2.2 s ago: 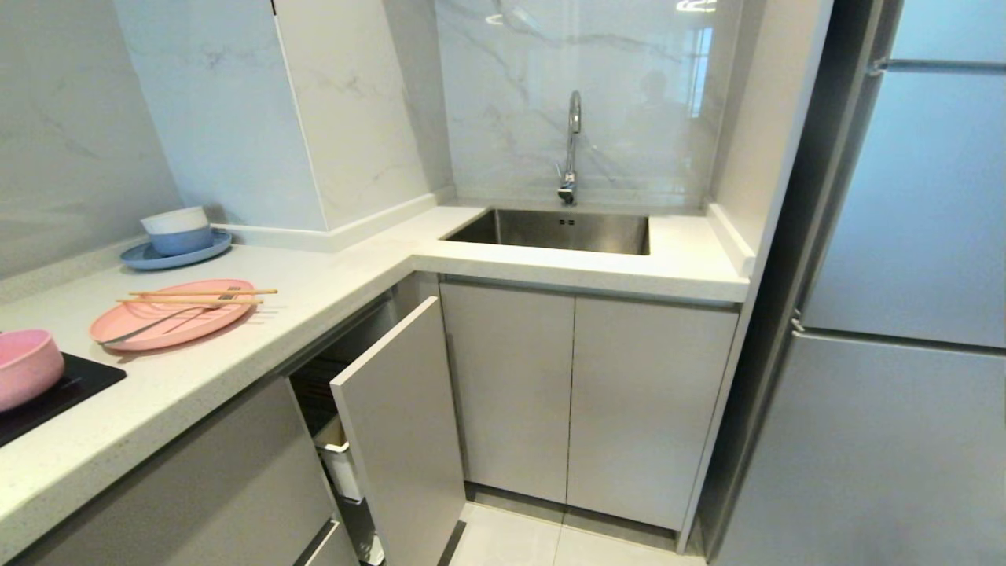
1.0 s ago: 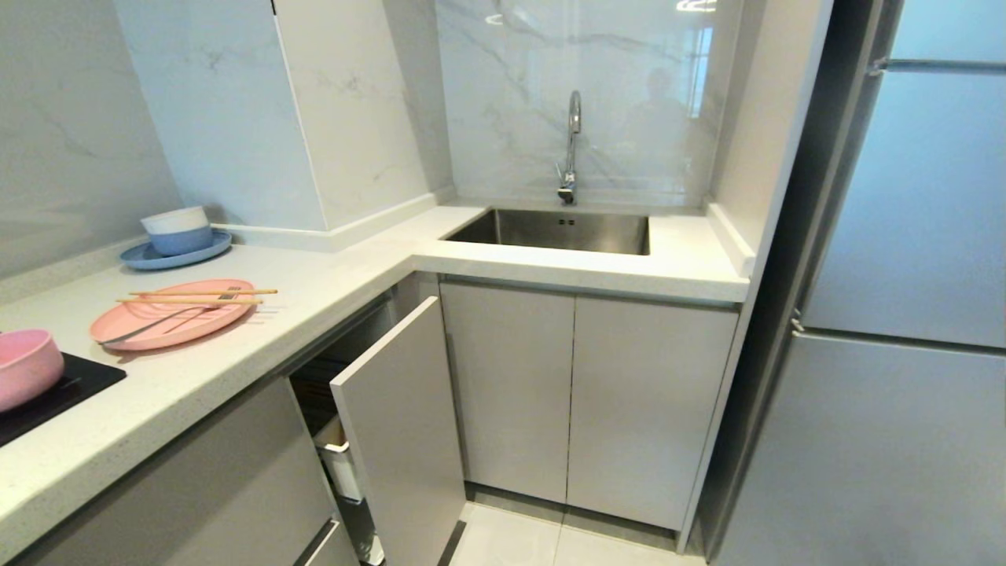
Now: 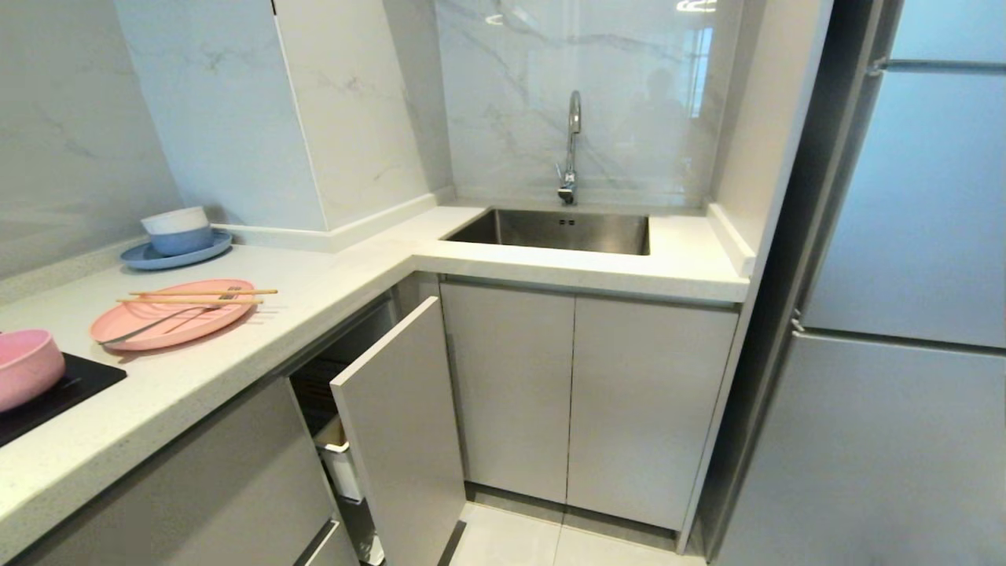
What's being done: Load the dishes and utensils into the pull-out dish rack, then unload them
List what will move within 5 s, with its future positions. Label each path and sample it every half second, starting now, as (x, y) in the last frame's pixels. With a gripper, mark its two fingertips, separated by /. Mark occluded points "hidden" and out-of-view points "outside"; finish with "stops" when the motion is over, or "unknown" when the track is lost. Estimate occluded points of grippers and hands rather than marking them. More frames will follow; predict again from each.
pull-out dish rack drawer: (344, 429) (344, 429) (344, 429) (344, 429) (344, 429) (344, 429) (344, 429) (345, 429) (352, 430) (359, 432) (368, 434)
robot's left gripper: outside outside (147, 240)/(149, 240) (285, 295)/(286, 295) (331, 308)/(332, 308) (348, 332)/(358, 333) (342, 343)/(385, 349) (351, 358)/(405, 366) (364, 368)/(421, 377) (379, 371)/(439, 379) (394, 376)/(455, 385)

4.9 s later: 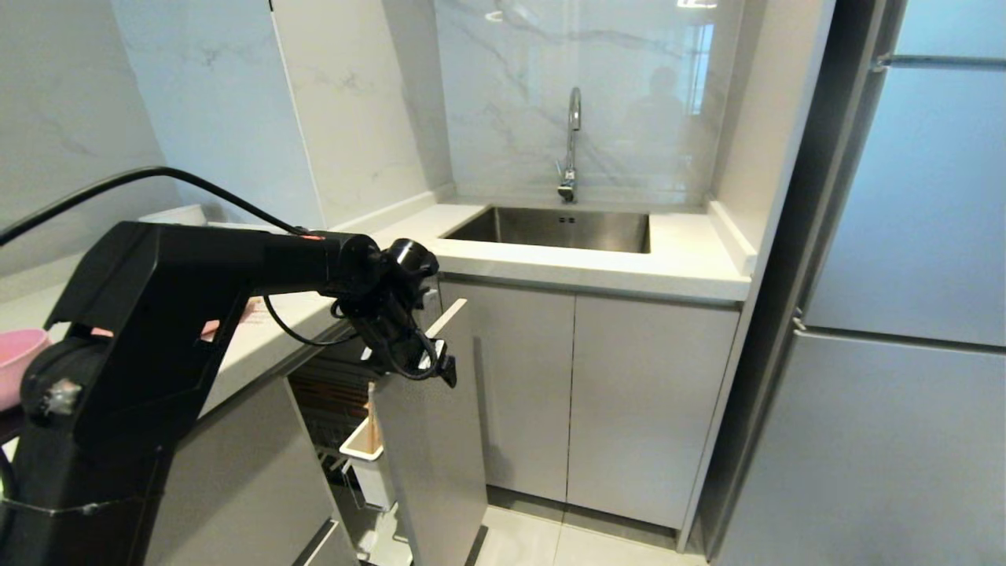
pull-out dish rack drawer: (366, 434) (376, 436) (385, 438) (398, 440) (410, 443) (420, 445) (429, 448) (439, 450) (447, 452) stops
robot's left gripper: (391, 374)/(452, 383) (404, 383)/(465, 394) (418, 389)/(479, 404) (435, 397)/(498, 415) (455, 394)/(520, 408) (472, 396)/(539, 403) (487, 402)/(556, 409) (502, 410)/(573, 418) (516, 418)/(590, 424) (511, 414)/(585, 420) (493, 378)/(570, 379)

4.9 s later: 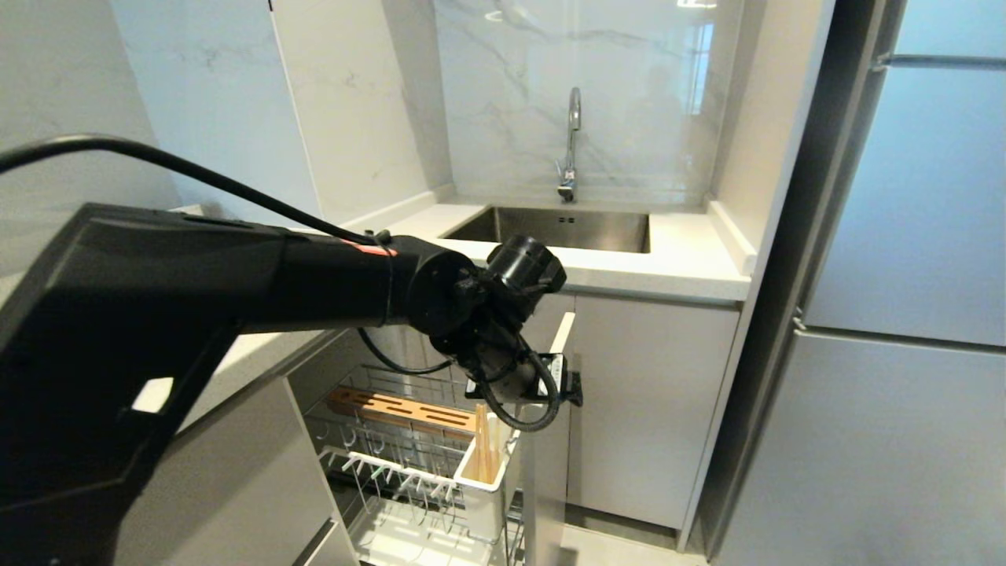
robot's left gripper: (501, 394)/(576, 396) (474, 337)/(541, 339) (446, 268)/(448, 267) (192, 148)/(194, 148) outside outside outside outside outside outside outside

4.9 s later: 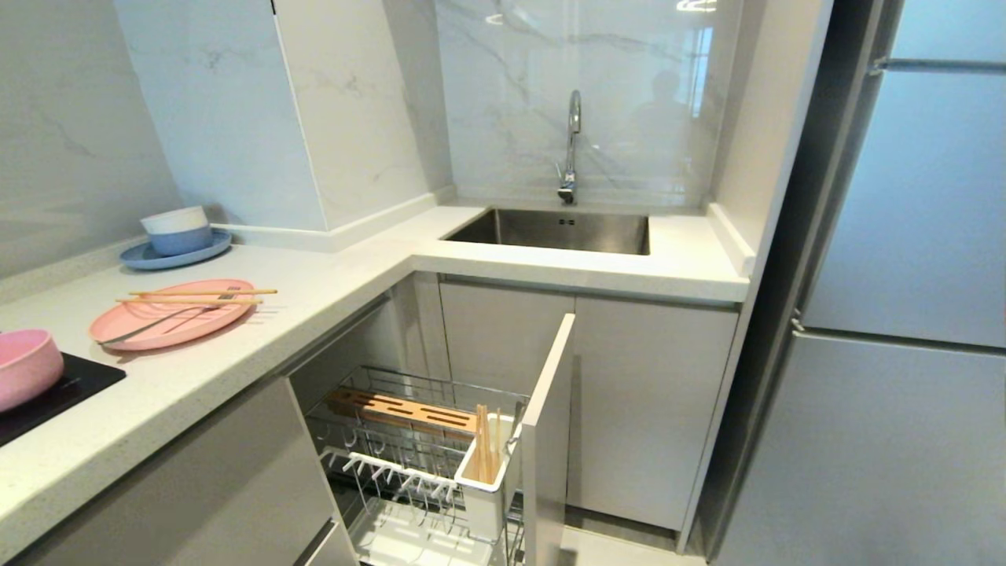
pull-out dish rack drawer: (453, 453) (453, 453) (453, 453) (450, 443) (446, 426) (441, 410) (434, 396) stops

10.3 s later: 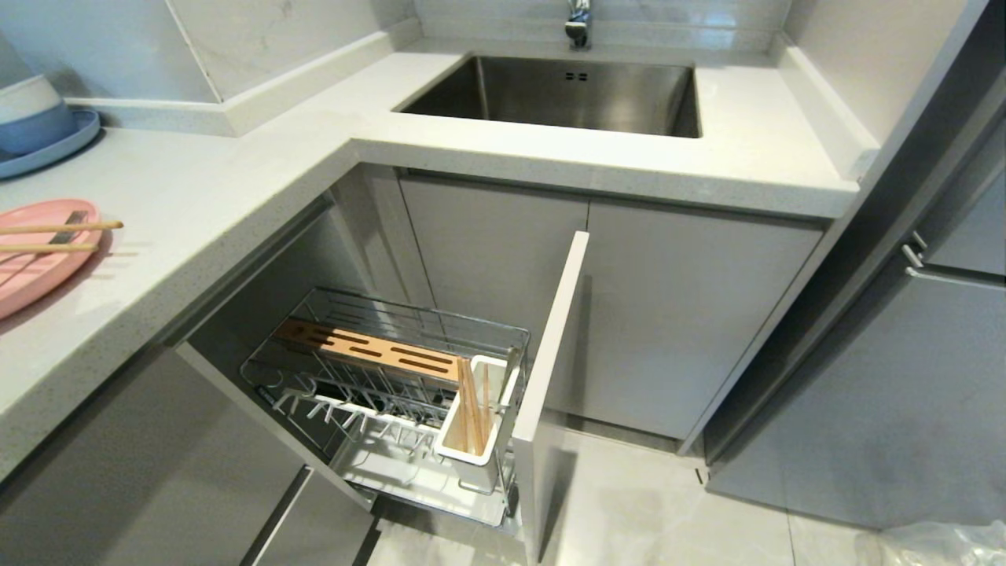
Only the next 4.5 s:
pink bowl: hidden (0, 24) (136, 40) (286, 117) (380, 216) (407, 268) (416, 290) (420, 299) stops
robot's left gripper: outside outside outside (281, 50)/(281, 48) (376, 165)/(376, 164) (405, 231)/(406, 230) (411, 254)/(411, 253) (413, 264)/(413, 263) (413, 270)/(413, 269) (414, 273)/(414, 272)

